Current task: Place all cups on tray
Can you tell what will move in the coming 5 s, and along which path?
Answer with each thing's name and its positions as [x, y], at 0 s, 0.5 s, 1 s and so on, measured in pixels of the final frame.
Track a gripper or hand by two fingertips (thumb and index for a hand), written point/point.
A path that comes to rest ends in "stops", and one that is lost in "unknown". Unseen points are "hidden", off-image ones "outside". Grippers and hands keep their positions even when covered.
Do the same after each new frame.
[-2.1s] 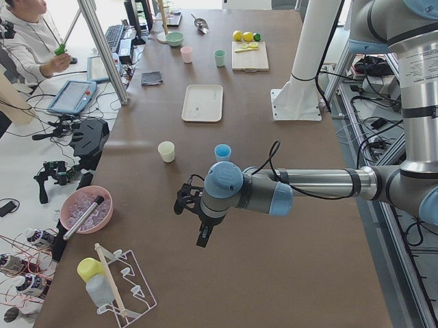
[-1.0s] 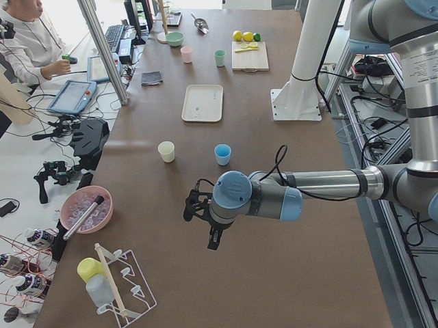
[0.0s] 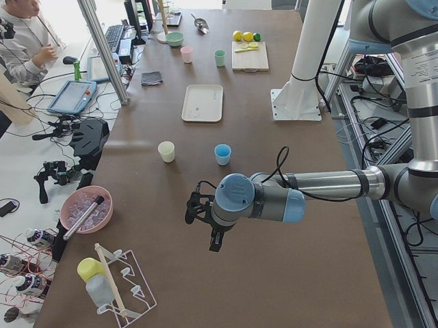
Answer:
blue cup: [222, 154] hidden hidden hidden [222, 154] [222, 154] [220, 147] [215, 133] [210, 120] [209, 111] [212, 107]
robot's left gripper: [213, 243]/[219, 217] [211, 236]/[217, 210] [208, 206]/[213, 182] [207, 180]/[209, 160] [211, 164]/[212, 148] [219, 162]/[220, 149] [219, 164]/[221, 153] [218, 155]/[219, 153] [210, 131]/[210, 131] [211, 112]/[211, 112] [215, 109]/[215, 108]
robot's right gripper: [224, 7]/[222, 1] [224, 8]/[222, 3] [226, 11]/[223, 8] [221, 20]/[219, 17] [217, 31]/[216, 27] [218, 37]/[216, 32] [219, 39]/[217, 34] [217, 45]/[215, 40] [219, 52]/[217, 47] [221, 56]/[219, 51] [222, 58]/[221, 55]

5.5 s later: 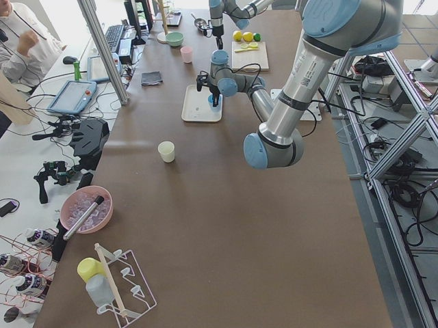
pale yellow cup: [166, 151] [166, 151] [166, 151] [166, 151] [166, 151] [166, 151] [166, 151] [169, 135] [178, 115] [186, 109] [190, 106]
person's hand: [30, 32]/[35, 33] [23, 24]/[26, 23] [15, 15]/[18, 12] [12, 12]/[14, 7] stops
robot's left gripper: [214, 108]/[214, 107] [209, 113]/[209, 107] [201, 114]/[203, 101] [188, 130]/[191, 116] [161, 150]/[164, 135] [160, 160]/[164, 145] [167, 165]/[170, 155] [169, 142]/[169, 142] [178, 119]/[178, 118] [188, 109]/[188, 109] [192, 111]/[192, 105]
robot's right gripper: [221, 57]/[221, 57] [215, 58]/[215, 58] [209, 66]/[209, 66] [212, 81]/[212, 80] [209, 78]/[209, 75] [197, 61]/[199, 56] [190, 47]/[191, 42] [186, 43]/[187, 37] [188, 51]/[189, 44] [190, 55]/[190, 48] [188, 54]/[188, 51]

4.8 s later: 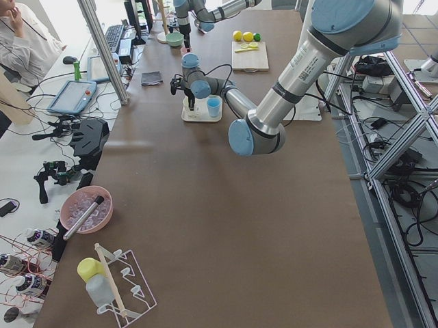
pink cup: [186, 55] [188, 66] [191, 77] [194, 83] [195, 86] stops
robot's left gripper: [192, 110]/[192, 109] [184, 110]/[185, 98] [173, 126]/[177, 112] [172, 134]/[176, 120] [172, 157]/[178, 142] [184, 195]/[193, 177] [204, 221]/[213, 201] [206, 223]/[214, 203] [207, 223]/[214, 203] [209, 221]/[216, 201] [203, 223]/[209, 202]
robot's right gripper: [189, 55]/[190, 50] [184, 57]/[184, 56] [192, 74]/[192, 74] [195, 82]/[195, 80] [187, 58]/[188, 54] [200, 31]/[200, 27] [214, 21]/[212, 16] stops

